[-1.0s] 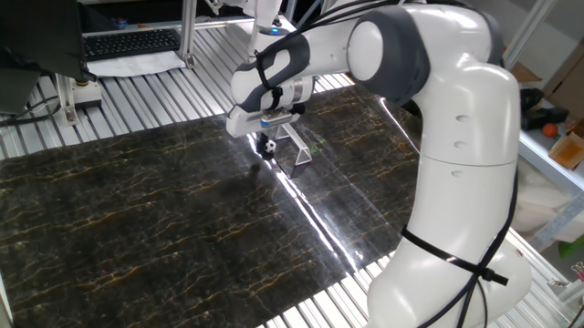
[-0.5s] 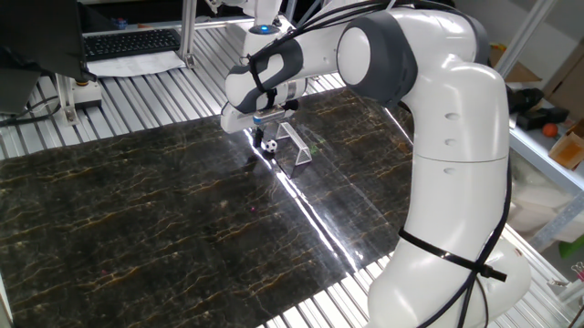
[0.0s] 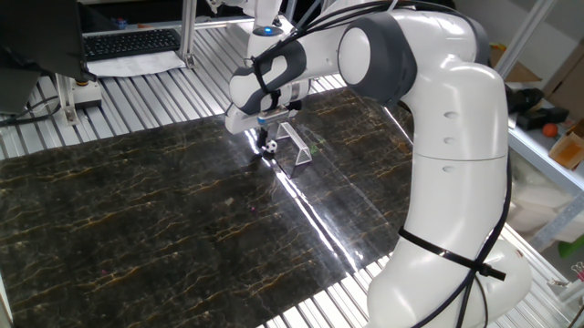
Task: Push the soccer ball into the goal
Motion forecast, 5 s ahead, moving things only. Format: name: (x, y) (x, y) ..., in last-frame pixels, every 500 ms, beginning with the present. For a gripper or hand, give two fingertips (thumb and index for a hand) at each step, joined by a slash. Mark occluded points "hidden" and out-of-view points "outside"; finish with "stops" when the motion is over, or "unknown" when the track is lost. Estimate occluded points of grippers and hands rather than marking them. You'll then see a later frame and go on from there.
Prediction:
small black and white soccer ball: (271, 146) (275, 144) (289, 142) (287, 142) (284, 140) stops
gripper: (261, 147)/(261, 147) (267, 145)/(267, 145) (273, 143)/(273, 143) (272, 144)/(272, 144) (272, 144)/(272, 144) (272, 144)/(272, 144) (270, 144)/(270, 144) (268, 141)/(268, 141) (266, 137)/(266, 137) (263, 132)/(263, 132) (267, 122)/(267, 122)

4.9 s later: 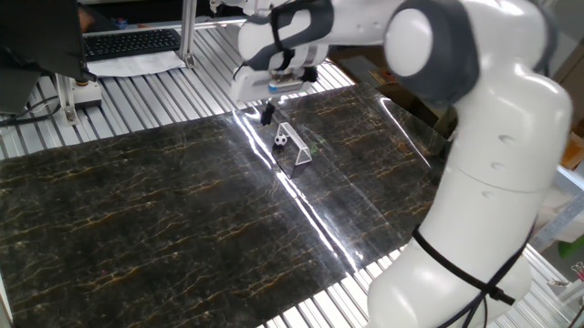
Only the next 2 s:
human hand: (77, 30)/(83, 31) (125, 37)/(139, 38) (137, 38)/(153, 41) stops
gripper: (265, 124)/(265, 124) (271, 122)/(271, 122) (272, 125)/(272, 125) (273, 125)/(273, 125) (278, 125)/(278, 125)

